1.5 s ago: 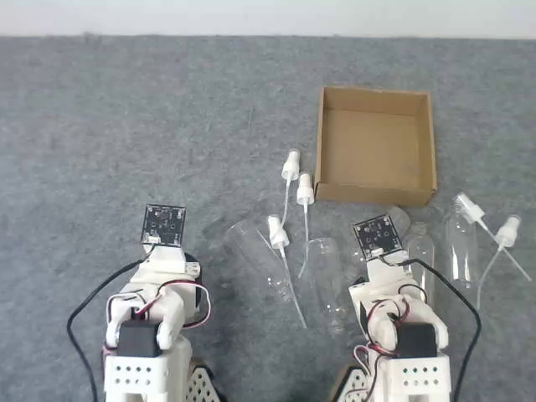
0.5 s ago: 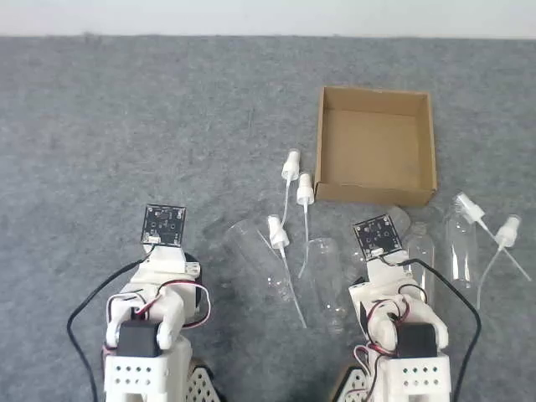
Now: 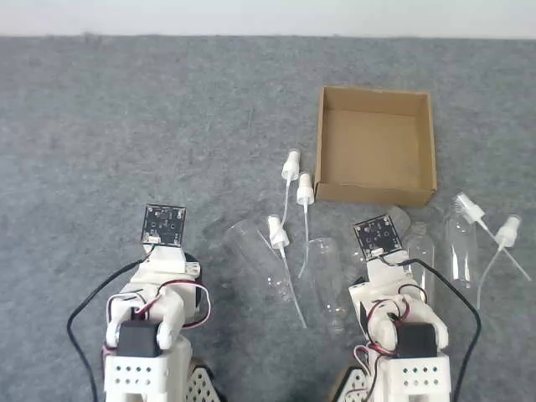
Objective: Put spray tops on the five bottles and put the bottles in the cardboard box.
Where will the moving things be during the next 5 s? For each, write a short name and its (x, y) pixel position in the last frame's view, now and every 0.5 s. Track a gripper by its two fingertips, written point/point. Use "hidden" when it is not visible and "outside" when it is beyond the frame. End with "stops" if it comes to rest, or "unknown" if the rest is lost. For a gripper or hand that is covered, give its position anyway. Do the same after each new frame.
left gripper: (167, 270)/(178, 271) (167, 270)/(178, 271) (167, 270)/(178, 271) (167, 270)/(178, 271) (167, 270)/(178, 271) (167, 270)/(178, 271) (167, 270)/(178, 271) (167, 270)/(178, 271) (167, 270)/(178, 271) (160, 270)/(171, 272) (151, 270)/(162, 274)
right gripper: (375, 283)/(385, 281) (375, 283)/(385, 281) (375, 283)/(385, 281) (375, 283)/(385, 281) (375, 283)/(385, 281) (377, 274)/(394, 269) (396, 261)/(417, 258) (418, 248)/(444, 246) (441, 235)/(470, 234) outside outside

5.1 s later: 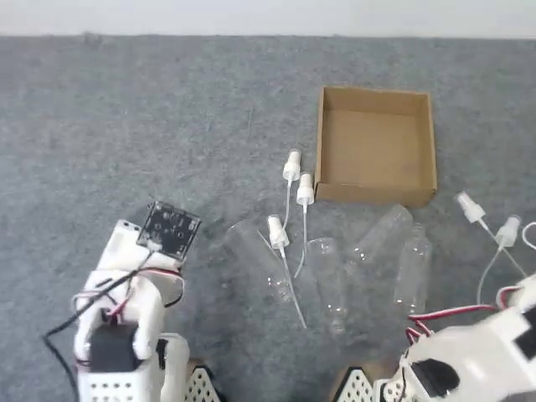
white spray top: (290, 181) (290, 181) (290, 181) (283, 180) (268, 176) hidden hidden (182, 262) (181, 264) (156, 258) (180, 243)
left gripper: (149, 270)/(161, 274) (212, 211)/(229, 217) (275, 153)/(297, 160) (276, 159)/(293, 164) (269, 156)/(284, 161) (233, 186)/(248, 192) (198, 216)/(213, 222) (183, 240)/(198, 246) (183, 243)/(198, 250) (162, 233)/(178, 238) (182, 221)/(197, 226)

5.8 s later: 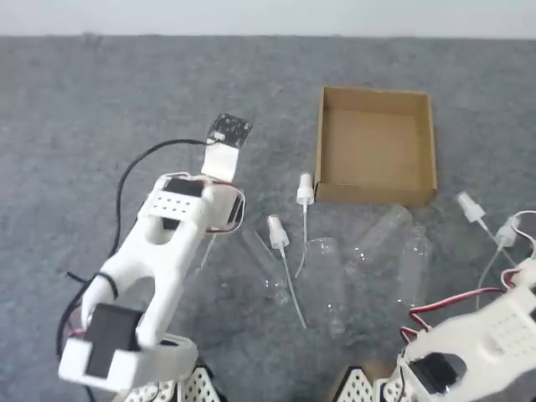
white spray top: (218, 219) (217, 233) (216, 239) stops
white spray top: (500, 248) hidden hidden hidden hidden hidden hidden hidden hidden (285, 209) (285, 209)
white spray top: (482, 222) (482, 222) (482, 222) (482, 222) (476, 226) (471, 230) stops
left gripper: (214, 201)/(229, 206) (181, 221)/(201, 226) (155, 246)/(177, 250) (150, 260)/(171, 264) (153, 263)/(174, 267) stops
right gripper: outside (508, 213)/(530, 218) (504, 218)/(527, 224) (499, 223)/(522, 231) (499, 225)/(518, 233) (499, 208)/(515, 214) (429, 176)/(445, 177) (319, 172)/(334, 167) (300, 179)/(316, 175) (281, 186)/(297, 182) (311, 187)/(328, 184)

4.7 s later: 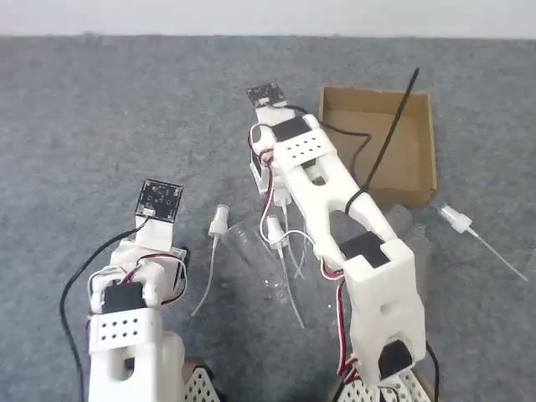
right gripper: (273, 189)/(290, 185) (336, 186)/(354, 183) (399, 183)/(419, 180) (462, 180)/(483, 178) (457, 219)/(477, 210) (449, 225)/(467, 213) (451, 226)/(464, 214) (423, 207)/(436, 197) (394, 187)/(408, 179) (360, 174)/(374, 167) (305, 184)/(319, 177)

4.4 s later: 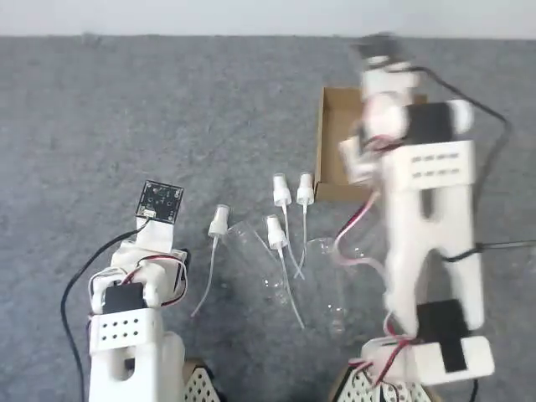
clear plastic bottle: (413, 271) (413, 271) (413, 271) (413, 271) (413, 271) (413, 271) (413, 271) (418, 270) (425, 270) (434, 268) (445, 265)
right gripper: (371, 172)/(385, 165) (316, 182)/(330, 175) (261, 193)/(276, 186) (296, 202)/(312, 195) (355, 210)/(372, 203) (413, 218)/(432, 212) (406, 248)/(429, 243) (406, 257)/(432, 253) (413, 260)/(439, 257) (428, 260)/(454, 258) (461, 248)/(485, 247)

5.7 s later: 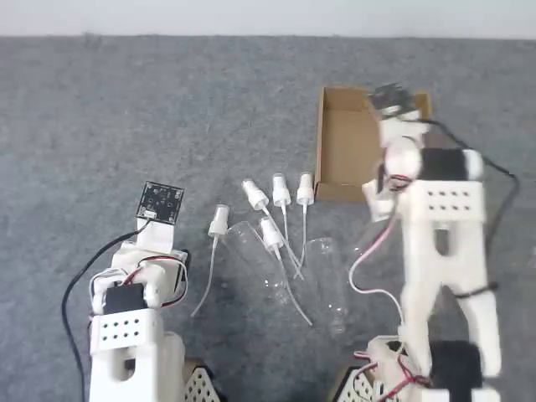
clear plastic bottle: (445, 266) (434, 268) (425, 270) stops
left gripper: (157, 266)/(178, 271) (157, 266)/(178, 271) (157, 267)/(178, 271) (157, 268)/(178, 272) (157, 268)/(178, 272) (157, 266)/(178, 271) (157, 265)/(178, 269) (174, 226)/(201, 234) (204, 209)/(230, 214) (193, 212)/(215, 218) (182, 216)/(200, 221)
right gripper: (384, 213)/(407, 207) (396, 224)/(420, 219) (415, 233)/(439, 230) (477, 232)/(501, 231) outside outside (488, 272)/(521, 265) (477, 260)/(508, 251) (476, 260)/(507, 252) (475, 258)/(505, 250) (474, 256)/(504, 249)

